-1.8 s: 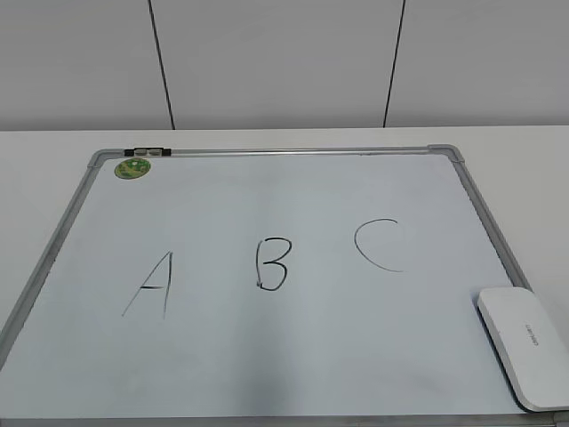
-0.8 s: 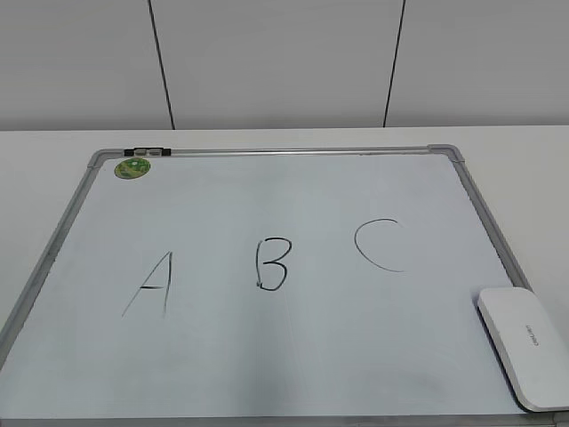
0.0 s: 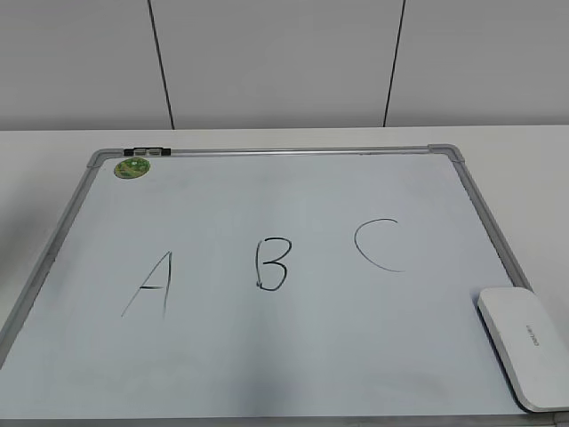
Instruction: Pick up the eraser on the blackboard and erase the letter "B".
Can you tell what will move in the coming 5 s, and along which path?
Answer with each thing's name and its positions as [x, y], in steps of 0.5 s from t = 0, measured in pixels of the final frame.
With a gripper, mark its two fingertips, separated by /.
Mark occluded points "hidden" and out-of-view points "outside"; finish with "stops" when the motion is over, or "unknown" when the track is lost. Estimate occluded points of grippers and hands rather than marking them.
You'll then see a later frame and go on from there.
robot's left gripper: [10, 175]/[58, 177] [73, 196]/[104, 197] [86, 223]/[110, 223] [91, 233]/[113, 232] [107, 235]/[110, 235] stops
robot's right gripper: outside outside outside outside outside outside outside outside [512, 340]/outside [501, 357]/[562, 353] [507, 349]/[558, 346]

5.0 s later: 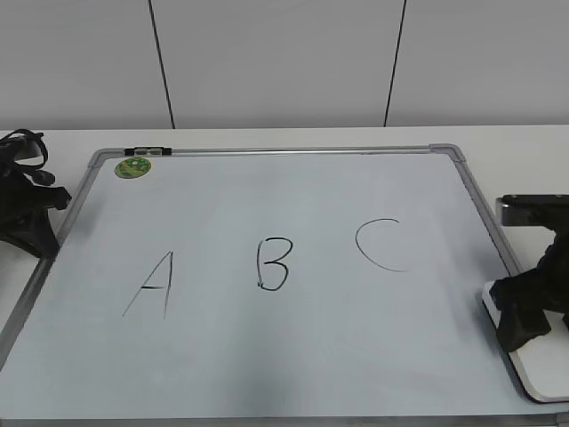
white board eraser: [534, 340] [440, 256] [372, 214] [344, 234] [317, 254] [270, 279] [258, 284] [272, 269] [298, 215] [327, 151] [430, 166]
robot's right gripper: [507, 349]/[558, 346] [423, 236]/[467, 224] [321, 212]/[358, 198] [299, 254]/[333, 239] [294, 260]/[327, 245] [247, 288]/[279, 264] [231, 296]/[263, 269] [248, 277]/[280, 254] [293, 246]/[325, 227] [302, 158]/[338, 144] [404, 164]/[443, 155]

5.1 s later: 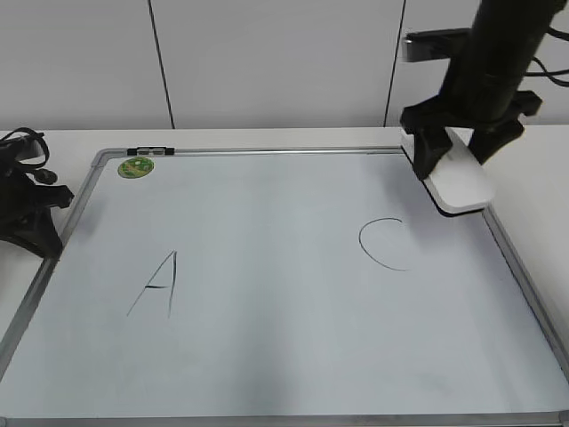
white board eraser: [447, 171] [503, 220] [495, 235] [491, 239] stops
robot's left gripper: [114, 236]/[116, 236] [114, 236]/[116, 236] [114, 236]/[116, 236] [114, 236]/[116, 236] [104, 238]/[126, 234] [74, 178]/[104, 174] outside outside outside outside outside
robot's right gripper: [420, 175]/[460, 167] [477, 221]/[520, 221] [469, 232]/[511, 232] [465, 216]/[517, 215] [484, 172]/[538, 170] [506, 123]/[564, 121] outside outside outside outside outside

